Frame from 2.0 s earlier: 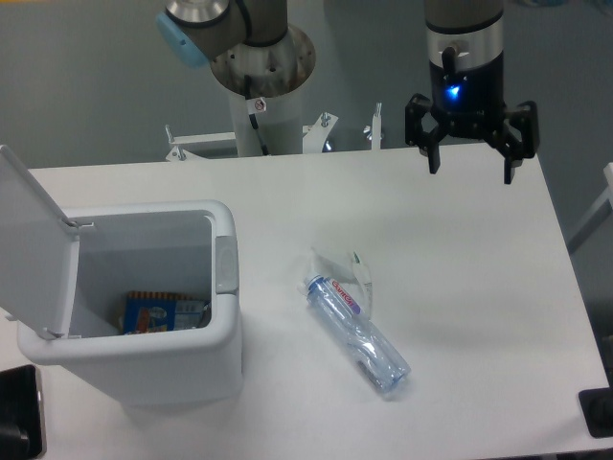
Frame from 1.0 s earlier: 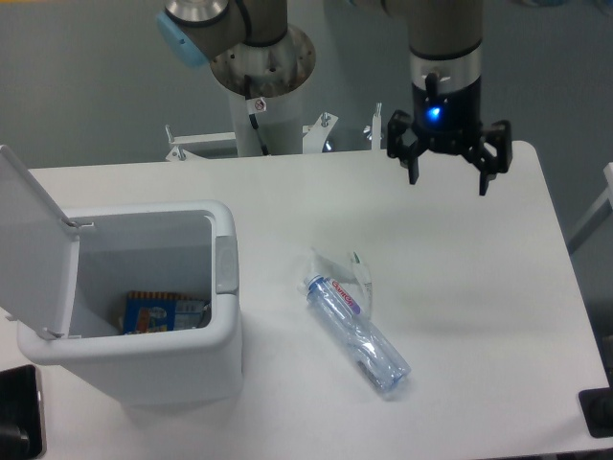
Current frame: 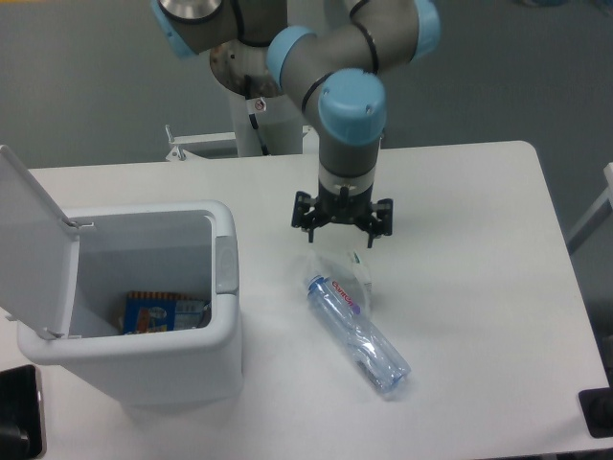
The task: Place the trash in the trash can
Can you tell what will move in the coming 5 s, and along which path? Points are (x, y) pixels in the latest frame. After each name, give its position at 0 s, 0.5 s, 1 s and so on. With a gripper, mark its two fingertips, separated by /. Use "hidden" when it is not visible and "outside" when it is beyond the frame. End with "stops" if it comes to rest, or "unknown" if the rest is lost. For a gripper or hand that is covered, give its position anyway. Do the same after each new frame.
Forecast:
white plastic wrapper: (341, 277) (341, 277) (341, 277) (343, 277) (346, 278) (353, 278) (392, 274) (429, 271) (429, 266) (414, 250) (309, 257)
gripper: (367, 244)/(313, 239) (344, 253)/(294, 249) (350, 260)/(301, 259) (364, 254)/(323, 255) (363, 258)/(333, 259) (363, 257)/(357, 257) (402, 247)/(398, 247) (455, 237)/(450, 237) (455, 237)/(450, 238) (438, 231)/(433, 231) (365, 206)/(360, 206)

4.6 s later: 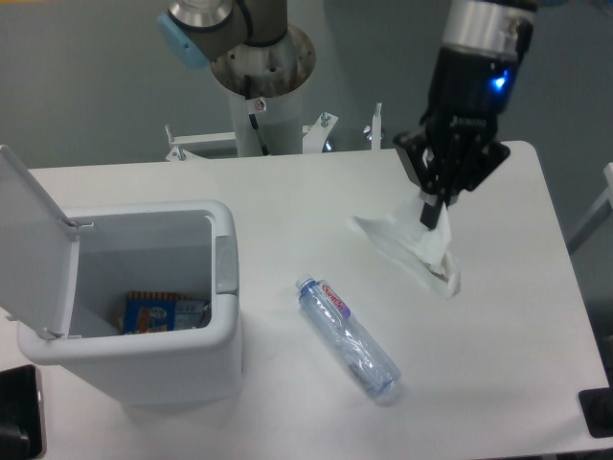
white plastic wrapper: (412, 248) (296, 258) (181, 268) (130, 286) (174, 312) stops
gripper: (432, 227)/(427, 227) (349, 206)/(344, 205) (193, 248)/(186, 247) (159, 258)/(136, 252) (195, 254)/(118, 233) (304, 260)/(230, 257) (398, 291)/(338, 307) (411, 321)/(359, 339) (396, 337)/(347, 354) (392, 345)/(343, 362) (391, 351)/(343, 369)

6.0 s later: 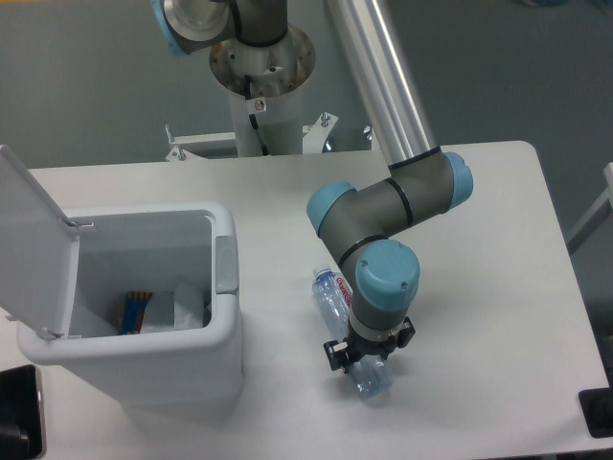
clear plastic bottle: (351, 334) (352, 334) (353, 333) (355, 332) (362, 331) (375, 336) (379, 339) (384, 342) (336, 318) (243, 307) (160, 311)
gripper: (382, 356)/(347, 368) (382, 356)/(347, 367) (381, 357)/(349, 367) (380, 356)/(350, 366) (389, 358)/(357, 365) (403, 363)/(368, 371) (416, 370)/(377, 377) (422, 364)/(378, 369) (385, 337)/(334, 332) (275, 317)/(218, 305) (163, 333)/(107, 317)

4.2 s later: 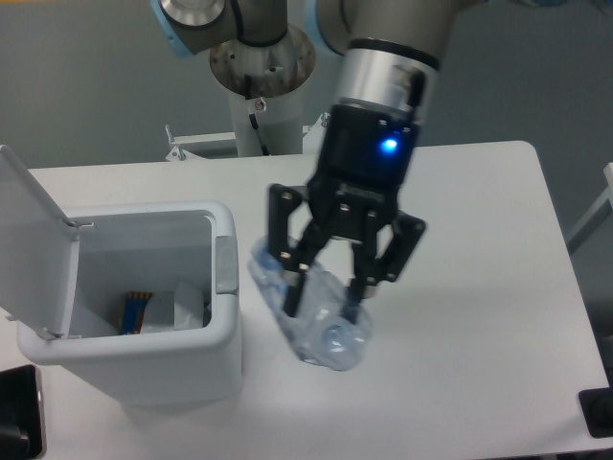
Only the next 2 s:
clear plastic bottle: (309, 306) (189, 308) (157, 315) (172, 319) (189, 319)
gripper: (353, 317)/(298, 308) (208, 328)/(151, 314) (178, 331)/(90, 303) (257, 317)/(165, 293) (417, 282)/(328, 283)

